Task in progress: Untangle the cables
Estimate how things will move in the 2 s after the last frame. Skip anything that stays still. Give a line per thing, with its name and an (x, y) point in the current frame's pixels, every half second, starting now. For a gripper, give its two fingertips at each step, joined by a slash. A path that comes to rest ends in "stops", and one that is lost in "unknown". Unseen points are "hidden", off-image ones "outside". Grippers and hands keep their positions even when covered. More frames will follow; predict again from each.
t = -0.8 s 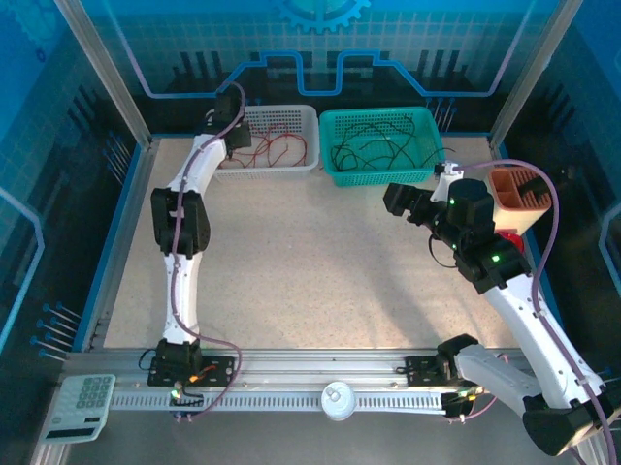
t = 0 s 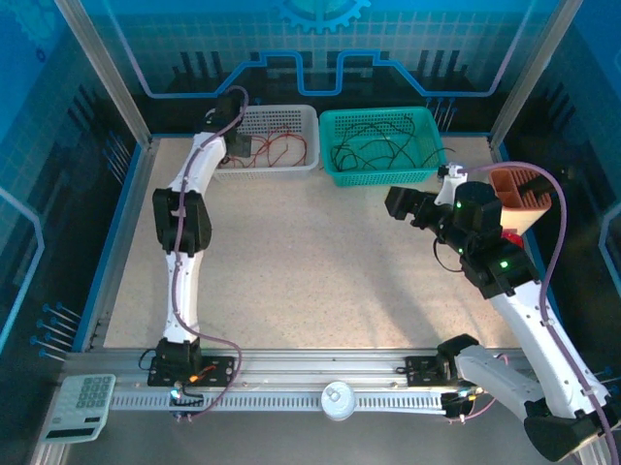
robot's left gripper: (207, 145)/(239, 149) (193, 125)/(227, 117) (188, 184)/(221, 176) (194, 219)/(228, 217) (202, 220)/(234, 220)
robot's right gripper: (392, 189)/(423, 194) (399, 188)/(435, 194) (409, 200)/(446, 206) (401, 222)/(436, 220) (404, 221)/(437, 217)

